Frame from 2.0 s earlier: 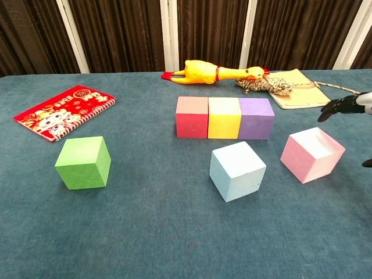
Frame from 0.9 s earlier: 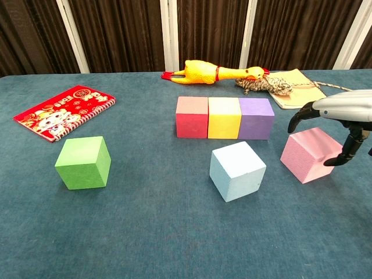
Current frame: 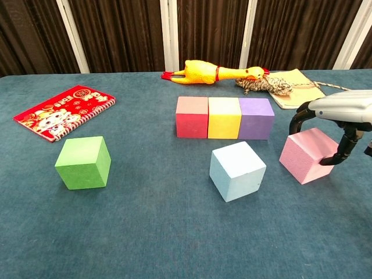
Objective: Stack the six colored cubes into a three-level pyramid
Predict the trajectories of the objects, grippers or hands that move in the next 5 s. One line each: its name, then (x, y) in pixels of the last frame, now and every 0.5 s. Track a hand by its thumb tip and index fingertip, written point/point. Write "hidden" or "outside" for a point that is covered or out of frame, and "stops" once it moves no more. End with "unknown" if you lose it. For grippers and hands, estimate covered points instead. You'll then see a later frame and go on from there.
pink cube: (311, 155) (311, 154) (331, 133) (347, 92) (307, 79) (261, 73) (251, 75) (245, 81) (243, 85) (238, 91) (239, 91)
right robot hand: (321, 163)/(292, 136) (319, 163)/(292, 136) (340, 140)/(314, 112) (354, 97)/(332, 69) (306, 80)/(293, 57) (255, 73)/(248, 54) (244, 74)/(240, 56) (239, 80)/(235, 60) (237, 85)/(234, 65) (233, 90)/(230, 69) (233, 90)/(230, 70)

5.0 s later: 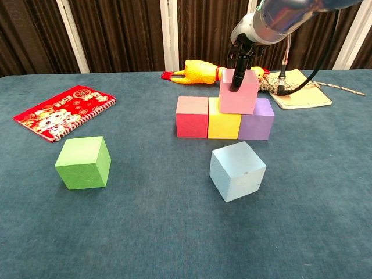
right robot hand: (233, 90)/(230, 70) (233, 91)/(230, 70) (232, 90)/(229, 69) (234, 90)/(231, 69) (234, 90)/(231, 70) (235, 91)/(231, 71) (236, 90)/(231, 70) (237, 90)/(232, 70) (238, 89)/(233, 68) (238, 89)/(232, 62) (238, 87)/(231, 50)

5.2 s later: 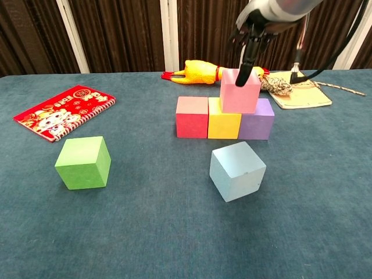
left robot hand: outside outside outside outside (0, 121)/(21, 65) (6, 153)/(51, 98) (35, 165)/(70, 113) (57, 172)/(86, 123) (68, 170)/(91, 133) (70, 170)/(91, 137) (66, 169)/(85, 138)
right robot hand: (239, 85)/(230, 45) (286, 36)/(279, 0) outside outside outside outside outside outside outside outside outside

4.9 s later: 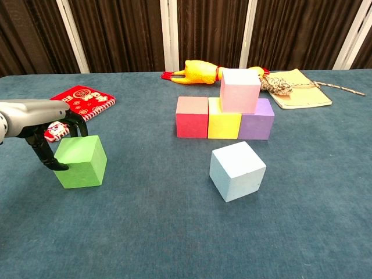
green cube: (80, 162) (79, 162) (80, 159) (88, 136) (120, 83) (160, 56) (171, 68) (183, 73) (188, 78) (189, 78) (190, 73)
left robot hand: (67, 167)/(86, 138) (63, 172)/(83, 139) (63, 167)/(82, 136) (71, 142)/(88, 113) (102, 84)/(119, 56) (145, 56)/(161, 32) (160, 66)/(174, 46) (172, 73)/(184, 52) (177, 77)/(188, 58) (178, 77)/(191, 57) (179, 73)/(192, 53)

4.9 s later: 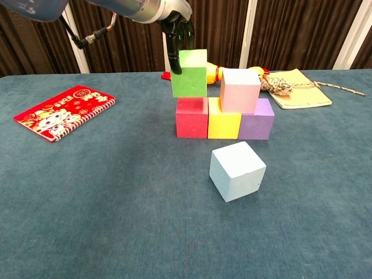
green cube: (189, 73) (192, 73) (195, 78) (197, 82) (200, 84) (201, 83) (202, 85) (203, 86) (202, 89) (203, 89) (205, 90)
left robot hand: (178, 73)/(191, 53) (181, 72)/(194, 52) (185, 77)/(197, 57) (187, 81)/(199, 62) (190, 83)/(201, 63) (190, 83)/(202, 63) (192, 84)/(203, 64) (193, 85)/(204, 65) (191, 88)/(203, 67) (193, 88)/(204, 67) (195, 89)/(206, 68)

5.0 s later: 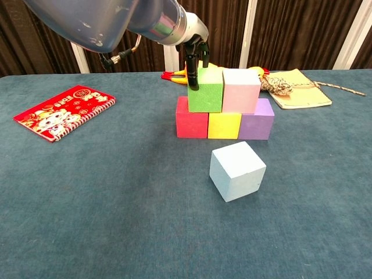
left robot hand: (195, 89)/(206, 68) (195, 90)/(205, 68) (196, 91)/(207, 67) (195, 90)/(207, 59) (167, 60)/(184, 23) (116, 67)/(139, 33) (118, 92)/(144, 57) (136, 111)/(158, 76) (142, 109)/(163, 74) (143, 110)/(163, 75) (148, 114)/(167, 79)
right robot hand: outside outside outside outside outside outside outside (366, 144)/(334, 91) (342, 144)/(311, 97) (324, 143)/(296, 101) (301, 136)/(277, 98)

